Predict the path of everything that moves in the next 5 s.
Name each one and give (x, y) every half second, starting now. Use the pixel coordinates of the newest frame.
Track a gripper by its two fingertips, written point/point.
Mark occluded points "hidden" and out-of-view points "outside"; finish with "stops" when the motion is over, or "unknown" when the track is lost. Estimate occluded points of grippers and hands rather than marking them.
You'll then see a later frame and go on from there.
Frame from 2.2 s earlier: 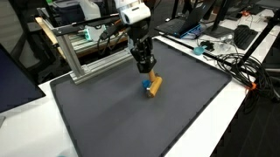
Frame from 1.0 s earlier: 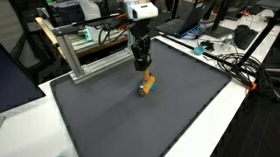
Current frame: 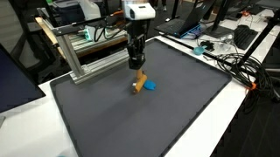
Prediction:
wooden hand roller: (140, 80) (146, 73) (148, 73) (151, 74) (155, 75) (157, 76) (156, 79) (153, 80) (151, 81) (149, 81) (146, 80)
gripper: (136, 64)/(140, 60) (140, 57)/(143, 53) (142, 57)/(145, 53) (144, 60)/(147, 55) (147, 62)/(150, 56) (149, 63)/(152, 57) (146, 63)/(151, 58) (145, 65)/(150, 60) (144, 66)/(148, 61) (143, 64)/(147, 60) (140, 64)/(144, 59)

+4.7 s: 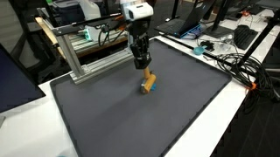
wooden hand roller: (148, 80) (146, 79) (144, 78) (144, 76) (146, 76) (148, 76) (152, 77) (156, 77) (156, 73) (147, 60) (142, 52)
gripper: (142, 64)/(146, 60) (140, 64)/(143, 59) (138, 63)/(141, 58) (139, 56)/(142, 51) (141, 54)/(143, 50) (141, 61)/(144, 56) (145, 61)/(148, 57) (149, 63)/(152, 58) (146, 57)/(151, 51) (129, 34)/(136, 31) (129, 29)/(135, 26)

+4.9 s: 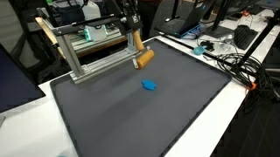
wooden hand roller: (142, 52) (142, 52) (142, 52) (141, 52) (136, 52) (132, 47) (129, 38) (125, 29) (124, 29) (125, 32) (122, 33)
gripper: (129, 29)/(135, 26) (129, 29)/(135, 26) (129, 29)/(135, 26) (129, 29)/(135, 26) (125, 33)/(132, 30) (117, 13)/(126, 12) (120, 3)/(128, 3) (119, 8)/(127, 6) (121, 7)/(129, 7) (123, 11)/(130, 10) (117, 14)/(124, 12)

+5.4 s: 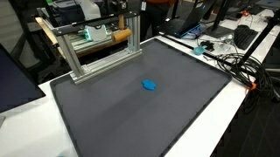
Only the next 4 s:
gripper: (117, 11)/(123, 9) (115, 7)/(122, 6) (114, 8)/(122, 7) (108, 6)/(123, 6) (107, 13)/(122, 12) (106, 13)/(122, 12) (105, 14)/(122, 12) (104, 10)/(121, 9) (106, 7)/(123, 6)

